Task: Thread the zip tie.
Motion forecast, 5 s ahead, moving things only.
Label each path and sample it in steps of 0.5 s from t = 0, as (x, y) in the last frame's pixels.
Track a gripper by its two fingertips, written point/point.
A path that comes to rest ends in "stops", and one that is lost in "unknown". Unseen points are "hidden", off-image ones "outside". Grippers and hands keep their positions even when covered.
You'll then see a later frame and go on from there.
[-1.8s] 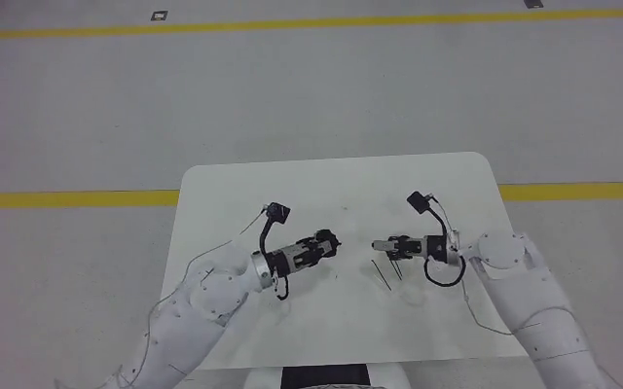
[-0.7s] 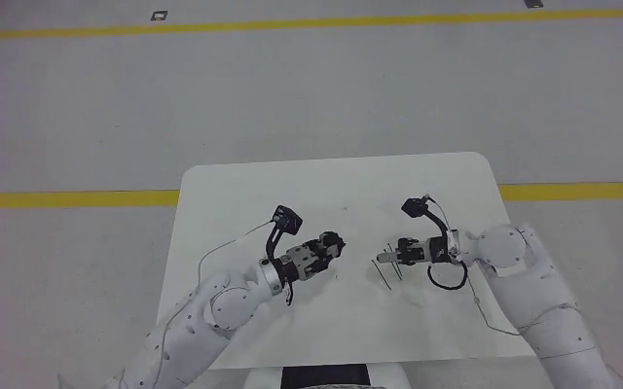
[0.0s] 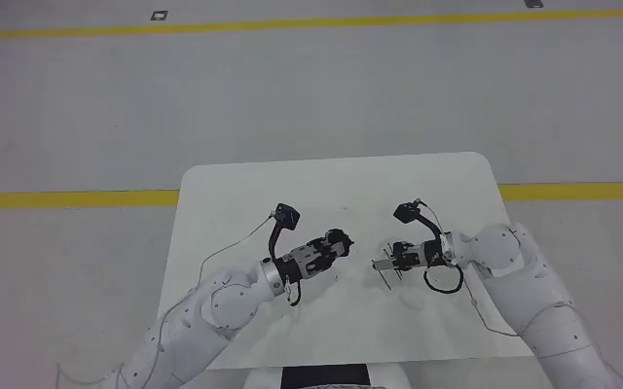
black zip tie: (382, 275) (382, 275) (382, 275) (382, 275) (382, 275) (382, 275) (382, 275) (381, 274) (382, 270) (386, 260) (387, 248)
robot's right gripper: (374, 268)/(396, 254) (374, 279)/(397, 260) (378, 279)/(402, 258) (376, 282)/(392, 266) (377, 277)/(385, 268) (379, 273)/(381, 271) (378, 275)/(381, 272) (378, 276)/(380, 273) (379, 272)/(379, 272) (383, 261)/(383, 260) (386, 251)/(386, 251)

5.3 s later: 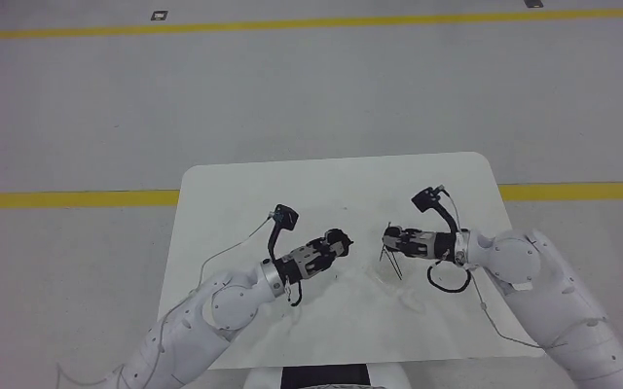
black zip tie: (385, 241) (376, 227) (376, 221) (380, 213) (377, 213) (370, 216) (365, 217) stops
robot's left gripper: (350, 237)/(350, 237) (345, 230)/(346, 230) stops
robot's right gripper: (382, 241)/(382, 241) (371, 223)/(372, 223) (371, 221)/(371, 221) (376, 213)/(376, 213) (375, 211)/(375, 211) (366, 214)/(367, 214) stops

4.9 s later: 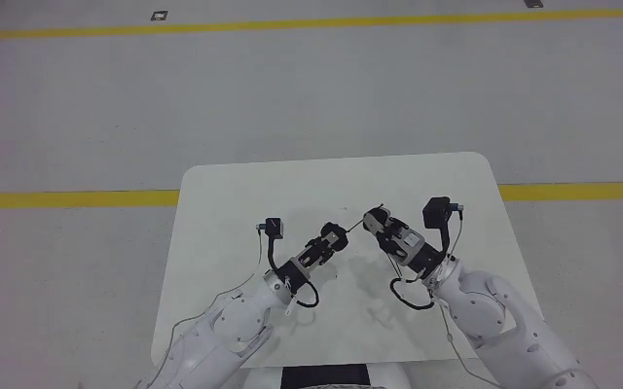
black zip tie: (364, 218) (363, 219) (358, 223) (356, 225) (355, 227) (354, 228) (352, 229) (352, 229) (355, 226) (356, 226) (350, 216)
robot's right gripper: (363, 215)/(364, 215) (362, 216)/(362, 216) (357, 220)/(357, 219) (356, 222)/(356, 222) (354, 224)/(355, 223) (354, 226)/(354, 226) (350, 226)/(351, 226) (350, 228)/(351, 227) (349, 234)/(370, 216) (390, 223)/(422, 205) (400, 217)/(435, 201)

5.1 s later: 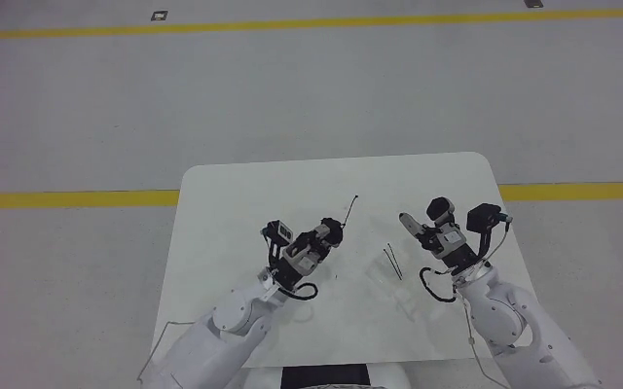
robot's right gripper: (400, 217)/(435, 201) (388, 235)/(438, 200) (358, 253)/(411, 206) (347, 262)/(396, 212) (344, 259)/(395, 212) (343, 251)/(394, 207) (346, 234)/(372, 212) (343, 233)/(362, 216) (341, 230)/(356, 216) (343, 224)/(350, 218) (346, 221)/(347, 221)

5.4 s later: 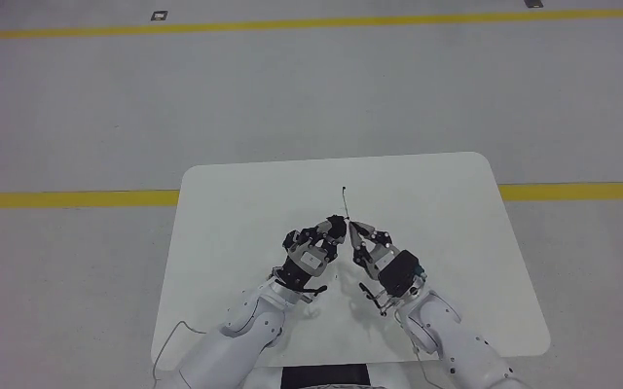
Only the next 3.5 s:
black zip tie: (347, 210) (350, 220) (354, 230) (358, 236) (358, 236) (360, 235) (362, 235) (367, 237)
robot's right gripper: (349, 222)/(350, 222) (352, 226)/(353, 226) (352, 229)/(353, 228) (351, 230)/(351, 229) (350, 231)/(350, 231) (364, 223)/(385, 210) (417, 212)/(472, 190) (425, 211)/(480, 189)

